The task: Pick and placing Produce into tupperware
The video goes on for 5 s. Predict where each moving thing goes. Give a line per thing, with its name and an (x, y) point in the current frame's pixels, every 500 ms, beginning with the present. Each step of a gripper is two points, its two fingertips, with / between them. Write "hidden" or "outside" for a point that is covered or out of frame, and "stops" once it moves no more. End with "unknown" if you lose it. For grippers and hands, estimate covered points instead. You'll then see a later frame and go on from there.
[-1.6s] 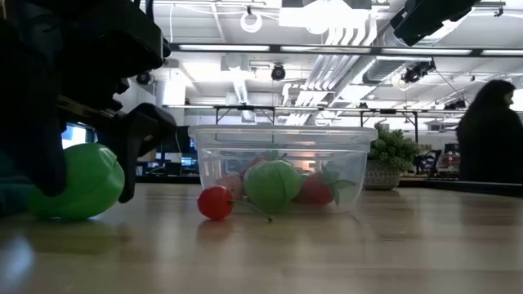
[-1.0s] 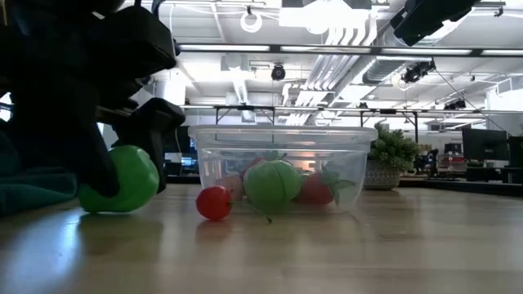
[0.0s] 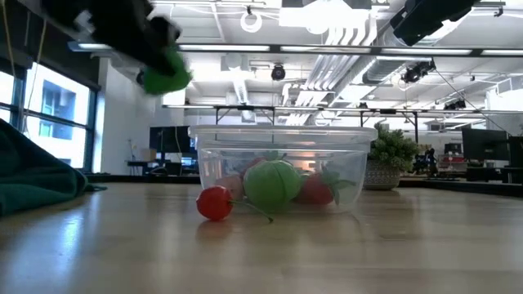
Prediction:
green toy pear: (166, 71) (233, 85) (275, 101) (279, 120) (283, 139) (286, 154) (286, 154) (286, 154) (286, 154) (286, 154) (295, 156)
clear plastic tupperware: (283, 168) (283, 168) (283, 168) (283, 168) (283, 168) (283, 168) (283, 168) (283, 168) (283, 168) (283, 168) (295, 168)
robot's left gripper: (190, 82)/(175, 79) (265, 44)/(254, 41) (296, 125)/(280, 125) (297, 131)/(283, 131) (298, 131)/(280, 132) (288, 104)/(270, 103) (209, 50)/(184, 37) (163, 89)/(131, 74) (161, 147)/(123, 135) (190, 166)/(156, 161) (235, 182)/(213, 184)

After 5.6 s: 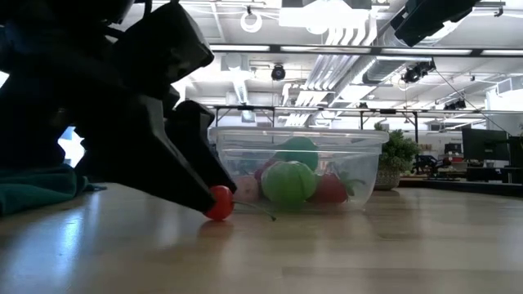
red cherry with stem: (217, 203) (217, 203) (216, 203) (216, 203) (216, 203) (216, 203) (215, 203) (226, 198) (237, 51) (260, 54) (276, 112)
robot's left gripper: (232, 193)/(211, 207) (234, 193)/(214, 209) (240, 207)/(219, 224) (235, 213)/(220, 224) (235, 213)/(220, 225) (234, 214)/(219, 226) (231, 216)/(222, 224) (240, 207)/(231, 214) (257, 64)/(250, 57) (272, 36)/(267, 30) (280, 120)/(272, 119)

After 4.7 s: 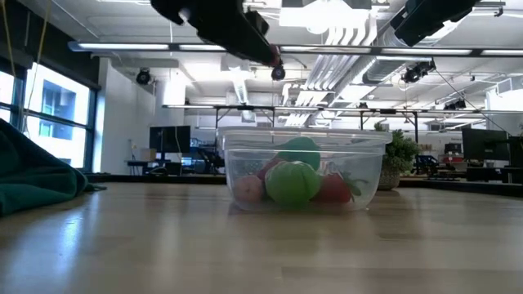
red cherry with stem: (269, 55) (277, 121) (279, 142) (279, 142) hidden hidden hidden hidden hidden hidden hidden
robot's left gripper: (277, 64)/(270, 61) (284, 135)/(275, 134) (286, 149)/(278, 150) (286, 151)/(275, 151) (284, 93)/(274, 88) (236, 76)/(230, 73) (231, 24)/(231, 23) outside outside outside outside

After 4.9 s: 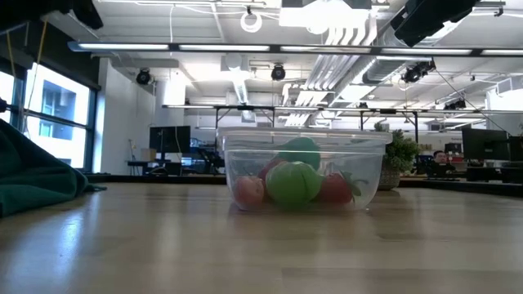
robot's left gripper: outside outside (133, 25)/(133, 25) (134, 36)/(134, 36) (135, 43)/(135, 43) (135, 48)/(135, 48) stops
robot's right gripper: (400, 34)/(398, 36) (400, 34)/(398, 36) (400, 34)/(398, 36) outside outside outside outside (421, 19)/(421, 19) (417, 75)/(417, 75) stops

